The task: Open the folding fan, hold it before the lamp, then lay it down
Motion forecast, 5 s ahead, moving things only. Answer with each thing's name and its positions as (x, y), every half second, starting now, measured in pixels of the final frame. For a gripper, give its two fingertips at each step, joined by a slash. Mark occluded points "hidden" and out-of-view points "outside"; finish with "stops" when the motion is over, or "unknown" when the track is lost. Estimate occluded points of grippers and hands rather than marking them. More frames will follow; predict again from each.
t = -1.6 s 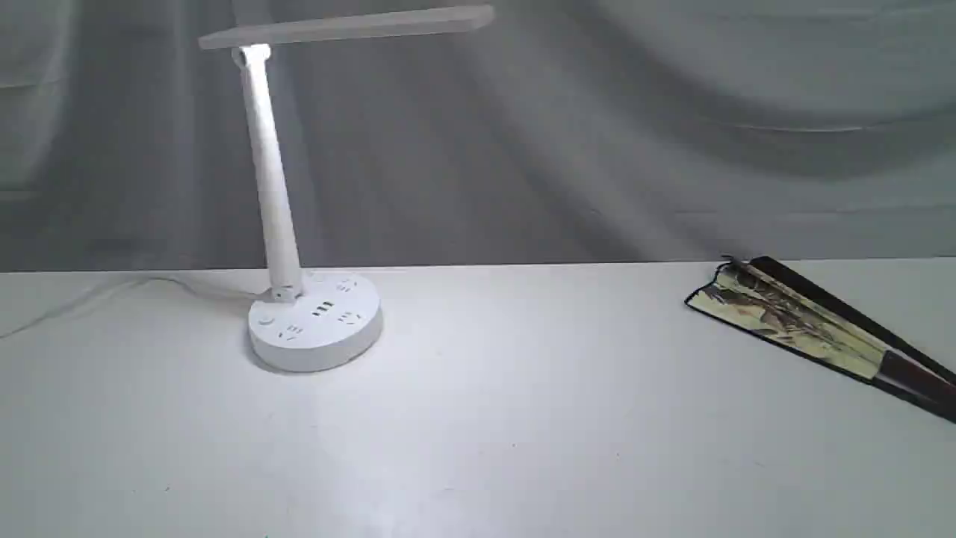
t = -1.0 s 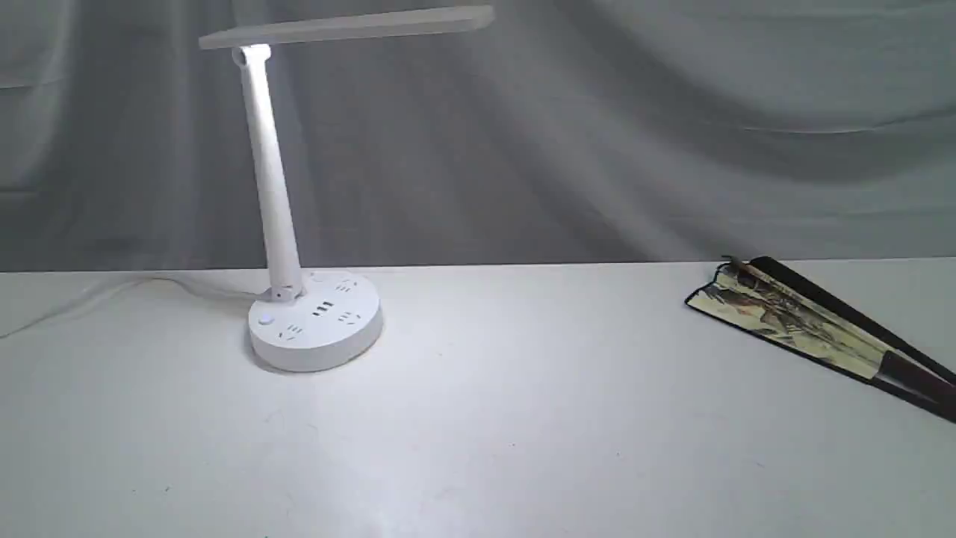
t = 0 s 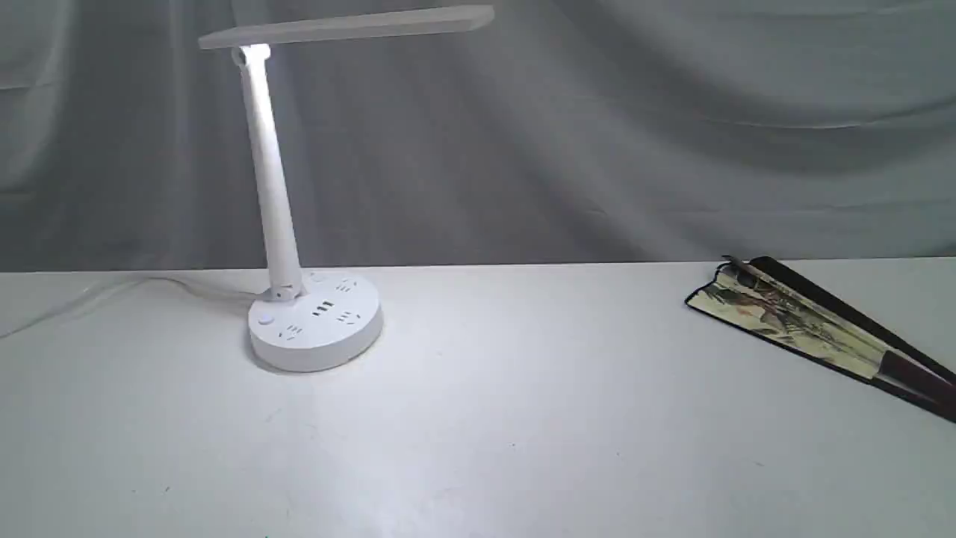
robot's left gripper: outside outside outside outside outside (28, 373)/(28, 373) (40, 376)/(76, 372) (89, 380)/(124, 378) (95, 408)/(146, 404) (102, 401)/(152, 397) (102, 402)/(152, 397)
robot's right gripper: outside outside outside outside outside outside (906, 341)/outside (939, 326)/outside (924, 356)/outside (944, 379)/outside (916, 401)/outside

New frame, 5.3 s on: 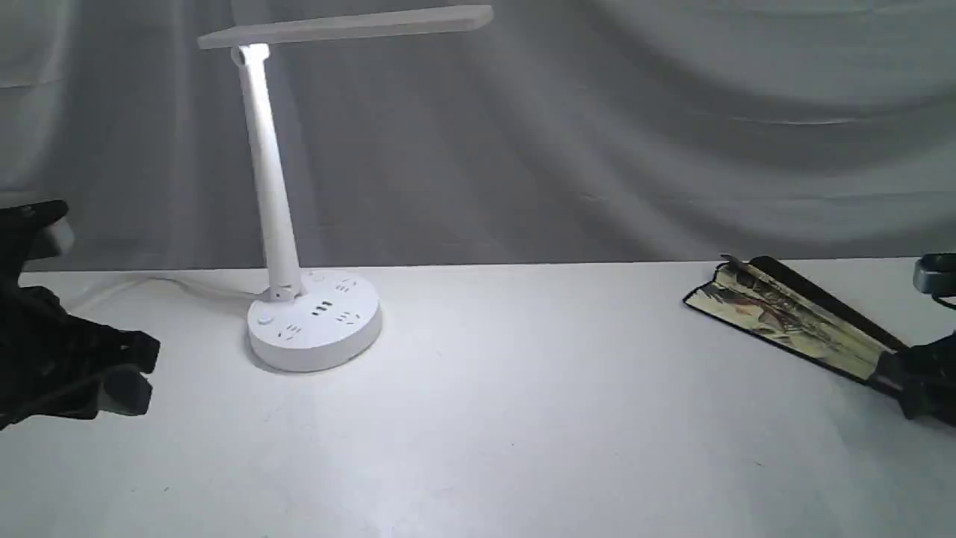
painted folding fan: (813, 327) (803, 336) (787, 339) (767, 338) (759, 338) (751, 339) stops
robot's right gripper: (903, 414)/outside (874, 431)/(932, 431) (822, 450)/(872, 447) (775, 470)/(819, 461) (777, 482)/(818, 464) (745, 507)/(782, 481) (734, 470)/(775, 448) (765, 407)/(818, 414) (763, 358)/(809, 385) (790, 327)/(823, 364) (768, 338)/(789, 377)

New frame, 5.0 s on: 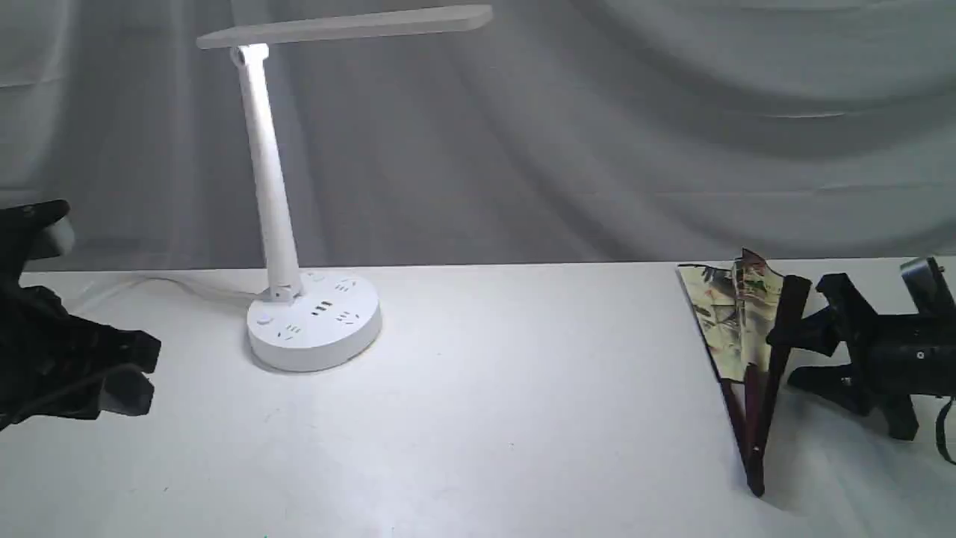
painted folding fan: (745, 339) (744, 339) (739, 338) (737, 338) (734, 339) (732, 339) (732, 339) (732, 339) (732, 339) (727, 339) (720, 339)
robot's right gripper: (768, 338)/(789, 377) (754, 329)/(774, 368) (749, 332)/(769, 371) (739, 325)/(753, 365) (740, 350)/(757, 386) (756, 358)/(778, 392) (714, 349)/(736, 383) (713, 352)/(732, 380) (736, 351)/(754, 380) (736, 352)/(752, 379) (730, 350)/(734, 357)

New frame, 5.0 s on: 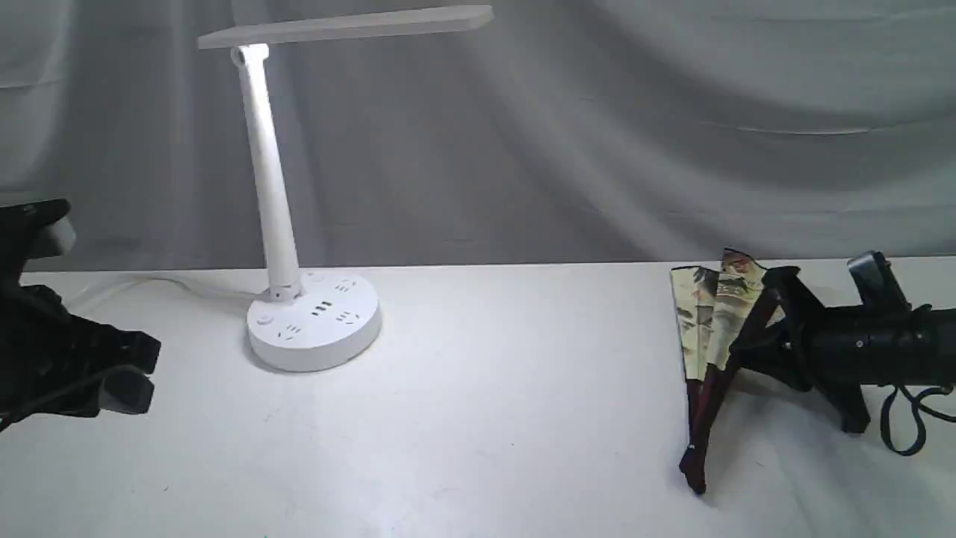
painted folding fan: (720, 339) (697, 310) (676, 320) (675, 330) (674, 329) (672, 327) (635, 335) (602, 323) (572, 321) stops
robot's left gripper: (104, 400)/(154, 396) (104, 399)/(154, 396) (212, 376)/(237, 380) (368, 297)/(387, 308) (345, 290)/(367, 294) (368, 307)/(388, 307) (403, 376)/(433, 349) (465, 377)/(476, 341) (488, 355)/(497, 320) (533, 343)/(542, 310) (537, 358)/(547, 325)
robot's right gripper: (730, 350)/(734, 357) (715, 299)/(717, 305) (709, 333)/(711, 339) (713, 347)/(715, 352) (713, 344)/(715, 349) (711, 345)/(712, 350) (679, 355)/(681, 360) (645, 348)/(647, 352) (617, 347)/(619, 351) (614, 363)/(616, 367) (614, 350)/(616, 354)

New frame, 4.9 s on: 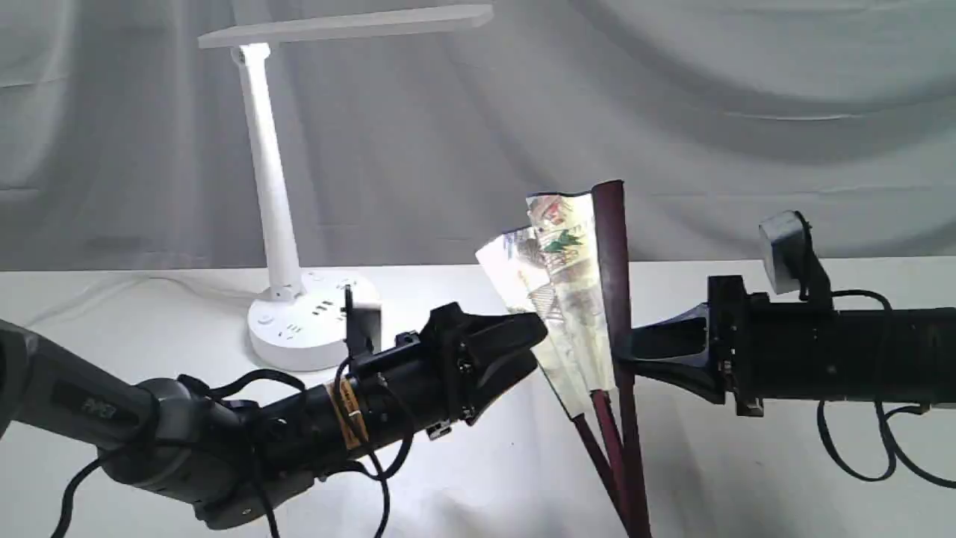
painted folding fan: (577, 324) (575, 326) (542, 336) (545, 332) (553, 336) (560, 348) (568, 361) (562, 347) (556, 328) (564, 310) (585, 297)
robot's left gripper: (537, 356)/(546, 322) (517, 344)/(526, 308) (513, 341)/(522, 306) (523, 320)/(524, 317) (530, 323)/(531, 321) (543, 341)/(543, 339) (550, 353)/(550, 352) (536, 344)/(536, 343) (519, 322)/(519, 321) (501, 308)/(501, 307) (485, 292)/(484, 291)
robot's right gripper: (614, 350)/(616, 354) (614, 350)/(616, 354) (585, 363)/(587, 367) (585, 367)/(587, 371) (579, 336)/(592, 362) (583, 325)/(597, 348) (593, 334)/(600, 343) (596, 318)/(601, 324) (604, 298)/(609, 303) (617, 281)/(622, 287) (687, 263)/(692, 272)

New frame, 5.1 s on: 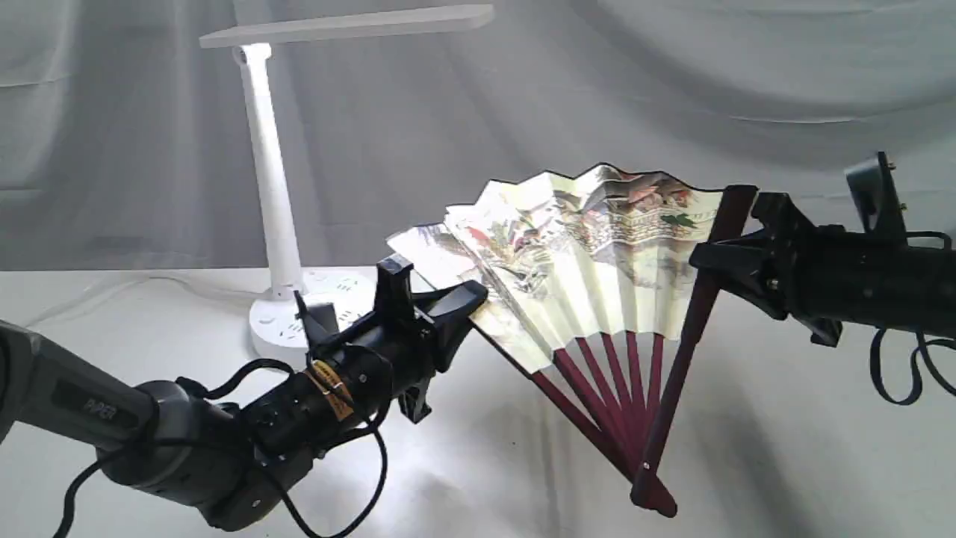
painted folding fan: (590, 294) (613, 278) (624, 269) (638, 273) (652, 269) (661, 267) (657, 264) (647, 261) (608, 257) (547, 251) (489, 226)
robot's left gripper: (482, 289)/(481, 288) (484, 281)/(484, 279) (468, 273)/(468, 271) (464, 275)/(464, 273) (470, 281)/(469, 279) (471, 281)/(471, 279) (465, 279)/(464, 277) (460, 277)/(459, 275) (421, 279)/(420, 277) (361, 269)/(360, 266) (298, 235)/(297, 232)
robot's right gripper: (698, 261)/(703, 270) (747, 252)/(752, 262) (810, 246)/(814, 258) (861, 281)/(862, 294) (906, 282)/(906, 296) (916, 284)/(917, 297) (916, 284)/(916, 297) (903, 279)/(903, 292) (856, 278)/(857, 291) (796, 279)/(797, 293) (738, 235)/(739, 250)

